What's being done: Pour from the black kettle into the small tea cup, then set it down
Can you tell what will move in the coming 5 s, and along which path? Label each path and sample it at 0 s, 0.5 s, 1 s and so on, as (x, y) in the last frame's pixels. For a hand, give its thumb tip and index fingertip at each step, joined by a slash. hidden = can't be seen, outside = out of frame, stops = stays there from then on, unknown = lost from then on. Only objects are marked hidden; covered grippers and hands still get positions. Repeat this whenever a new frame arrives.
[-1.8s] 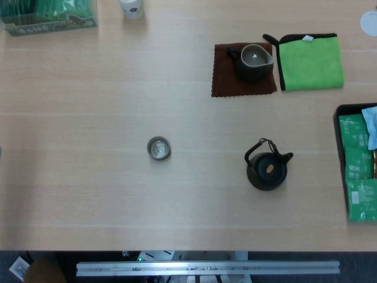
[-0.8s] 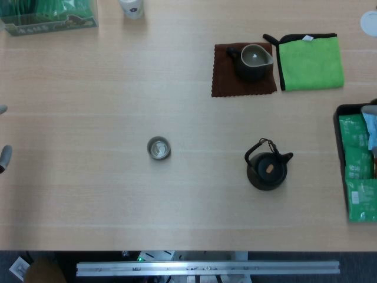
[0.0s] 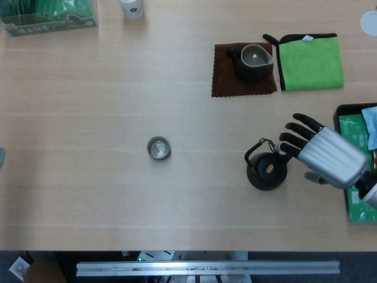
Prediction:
black kettle: (267, 168) (267, 168) (267, 168) (265, 168) (259, 165) (257, 164) (257, 164) (257, 164) (257, 164) (259, 165) (263, 166)
right robot hand: (306, 175)/(276, 149) (297, 155)/(264, 121) (286, 144)/(253, 105) (271, 144)/(240, 105) (252, 140)/(221, 101) (234, 134)/(203, 96) (245, 145)/(219, 113) (252, 174)/(228, 145) (258, 182)/(233, 154) (264, 190)/(237, 164) (274, 197)/(245, 172)

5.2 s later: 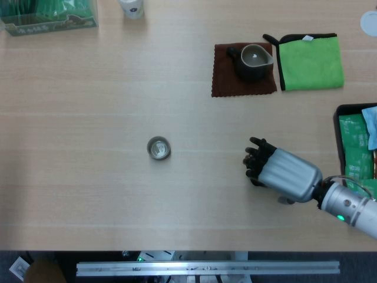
black kettle: (266, 166) (276, 167) (285, 167) (285, 167) (285, 167) (285, 167) (275, 158) (264, 147) (259, 143) stops
right robot hand: (280, 200)/(249, 175) (294, 205)/(262, 179) (305, 204)/(271, 178) (309, 193)/(267, 157) (313, 187)/(270, 146) (305, 179)/(263, 137) (292, 165)/(254, 124) (280, 142)/(246, 99) (277, 146)/(240, 99) (274, 183)/(230, 141) (271, 190)/(225, 151)

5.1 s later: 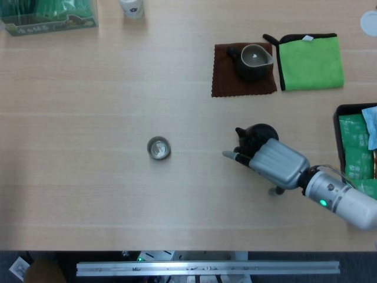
black kettle: (259, 143) (264, 146) (270, 145) (272, 145) (272, 145) (272, 146) (273, 146) (273, 148) (273, 152) (276, 157) (278, 155)
right robot hand: (270, 192)/(224, 153) (285, 199)/(238, 159) (295, 198)/(249, 157) (298, 189)/(264, 156) (303, 186)/(275, 156) (304, 189)/(279, 160) (306, 192)/(282, 164) (302, 191)/(287, 171) (292, 184)/(291, 173) (285, 177)/(293, 168) (278, 173)/(296, 161)

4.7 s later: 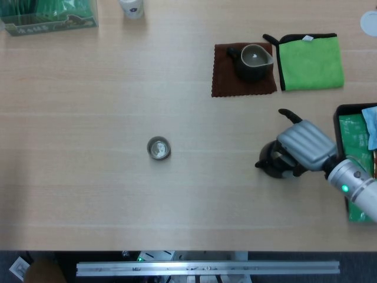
black kettle: (279, 158) (278, 153) (279, 149) (280, 146) (282, 139) (285, 130) (299, 119) (307, 115) (311, 115) (314, 115) (315, 115)
left robot hand: outside (2, 177)/(0, 139) (3, 177)/(1, 139) (5, 176)/(3, 138) (9, 173)/(8, 134) (29, 167)/(34, 130) (93, 170)/(108, 133) (130, 168)/(149, 133) (146, 167)/(164, 134) (152, 164)/(168, 135) (157, 162)/(171, 136)
right robot hand: (283, 175)/(294, 166) (276, 172)/(297, 158) (273, 161)/(295, 152) (273, 152)/(294, 147) (274, 143)/(295, 144) (276, 134)/(299, 140) (290, 120)/(314, 127) (298, 115)/(322, 123) (303, 115)/(327, 123) (305, 114)/(329, 122) (307, 114)/(330, 121)

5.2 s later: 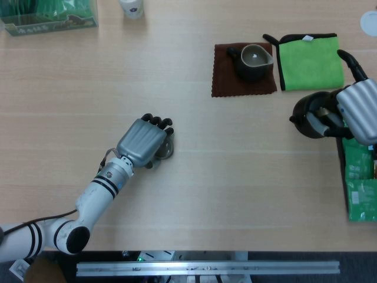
black kettle: (316, 115) (319, 113) (324, 113) (320, 114) (305, 115) (273, 116) (246, 118) (229, 117) (221, 115) (217, 111) (216, 110)
small tea cup: (162, 148) (182, 146) (192, 141) stops
left robot hand: (158, 162)/(172, 136) (177, 160)/(191, 135) (188, 155)/(201, 129) (180, 152)/(202, 110) (145, 139)/(166, 93) (99, 137)/(116, 86) (81, 142)/(96, 89) (75, 145)/(88, 92) (80, 147)/(92, 93) (77, 149)/(87, 94) (75, 149)/(85, 94)
right robot hand: (308, 114)/(331, 121) (312, 112)/(335, 120) (317, 112)/(340, 120) (312, 114)/(335, 121) (294, 117)/(318, 123) (259, 121)/(281, 124) (228, 125)/(248, 125) (209, 127)/(229, 124) (200, 127)/(218, 123) (194, 128)/(210, 122) (192, 128)/(207, 123)

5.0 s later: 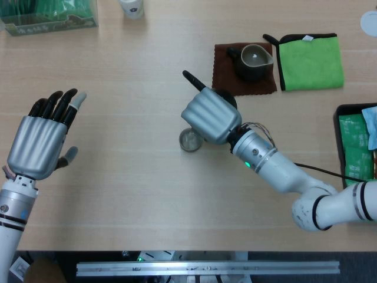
black kettle: (216, 110) (215, 114) (216, 118) (230, 119) (258, 123) (269, 129) (264, 136) stops
left robot hand: (75, 149)/(85, 94) (76, 149)/(85, 95) (80, 151)/(91, 97) (84, 151)/(96, 98) (87, 152)/(101, 99) (88, 152)/(102, 100) (87, 152)/(100, 100) (90, 153)/(104, 101) stops
right robot hand: (192, 128)/(207, 123) (192, 130)/(209, 125) (195, 130)/(214, 127) (213, 127)/(233, 126) (242, 128)/(263, 129) (255, 133)/(275, 134) (254, 139)/(273, 141) (254, 140)/(273, 144) (253, 153)/(271, 145) (254, 153)/(267, 142) (254, 153)/(265, 140)

